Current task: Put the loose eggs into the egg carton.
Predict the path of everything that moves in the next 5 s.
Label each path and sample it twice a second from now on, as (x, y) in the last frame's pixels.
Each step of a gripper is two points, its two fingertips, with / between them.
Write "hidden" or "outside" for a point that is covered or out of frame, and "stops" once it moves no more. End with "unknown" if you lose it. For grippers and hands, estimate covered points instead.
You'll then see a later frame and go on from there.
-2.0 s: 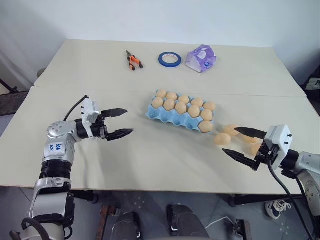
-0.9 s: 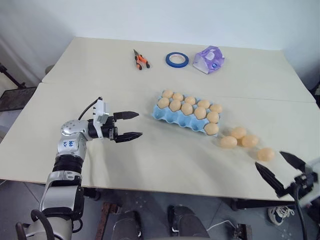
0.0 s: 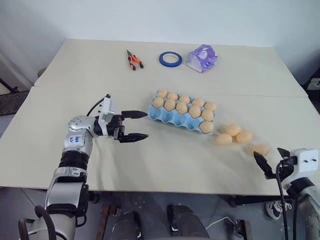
brown egg: (260, 151) (261, 149) (231, 127) (198, 110) (198, 115) (197, 120) (195, 120) (194, 120) (195, 121) (194, 121) (192, 119)
brown egg: (244, 137) (243, 136) hidden hidden hidden (246, 137) (244, 136) (243, 136) (245, 137) (247, 134) (234, 94)
left gripper: (147, 115)/(149, 136) (149, 118)/(150, 140) (148, 117)/(148, 139) (145, 115)/(146, 137) (144, 113)/(146, 135) (143, 111)/(146, 133) (143, 111)/(146, 132) (142, 110)/(145, 131) (142, 107)/(146, 130) stops
right gripper: (254, 151)/(277, 148) (250, 147)/(268, 146) (220, 127)/(238, 123) (190, 114)/(206, 107) (206, 127)/(224, 116) (223, 140)/(242, 126) (259, 161)/(280, 148) (261, 155)/(281, 144) (235, 140)/(251, 130) (239, 136)/(250, 130) (225, 97)/(238, 88)

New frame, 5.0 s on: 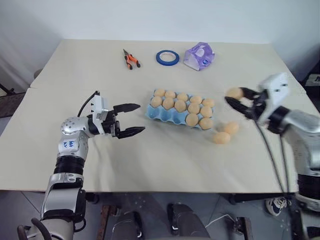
brown egg: (234, 94) (194, 110) (179, 117) (180, 117) (182, 118) (182, 118) (184, 118) (182, 118) (178, 118) stops
brown egg: (222, 138) (222, 137) (222, 137) (224, 138) (225, 139) (226, 139) (227, 140) (223, 130) (206, 106) (171, 109) (164, 113)
brown egg: (231, 128) hidden hidden hidden (234, 130) (235, 129) (236, 128) (234, 125) hidden (230, 118) (232, 115)
left gripper: (141, 106)/(146, 127) (138, 107)/(144, 129) (138, 108)/(143, 130) (139, 110)/(143, 132) (139, 112)/(143, 134) (143, 114)/(145, 136) (145, 112)/(147, 134) (145, 112)/(148, 134) (144, 112)/(147, 134) (139, 111)/(144, 133) (137, 110)/(143, 132)
right gripper: (225, 97)/(238, 88) (186, 111)/(201, 98) (185, 128)/(200, 112) (219, 154)/(235, 138) (254, 181)/(270, 163) (241, 165)/(259, 152) (221, 147)/(241, 139) (209, 129)/(225, 123) (193, 107)/(208, 99) (161, 112)/(177, 105) (154, 113)/(170, 103)

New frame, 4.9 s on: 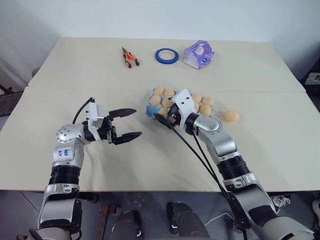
brown egg: (164, 113) (163, 113) (162, 113) (161, 113) (162, 114) (161, 114) (159, 114) (157, 114) (157, 114) (157, 114) hidden
brown egg: (231, 116) (235, 112) (236, 109) (233, 110) (233, 112) (229, 114) (228, 112) (227, 109) (232, 94) (177, 93) (146, 99)
left gripper: (137, 110)/(142, 133) (139, 109)/(145, 131) (127, 115)/(137, 138) (105, 124)/(121, 144) (91, 126)/(108, 145) (87, 124)/(105, 142) (89, 123)/(107, 142) (92, 122)/(110, 142) (93, 121)/(111, 140) (94, 117)/(111, 135) (93, 118)/(111, 136)
right gripper: (154, 113)/(170, 104) (156, 112)/(171, 98) (175, 111)/(190, 95) (208, 108)/(224, 94) (225, 109)/(243, 98) (232, 109)/(252, 103) (227, 110)/(246, 106) (220, 112)/(237, 107) (224, 97)/(241, 93) (171, 96)/(186, 90) (142, 104)/(156, 97)

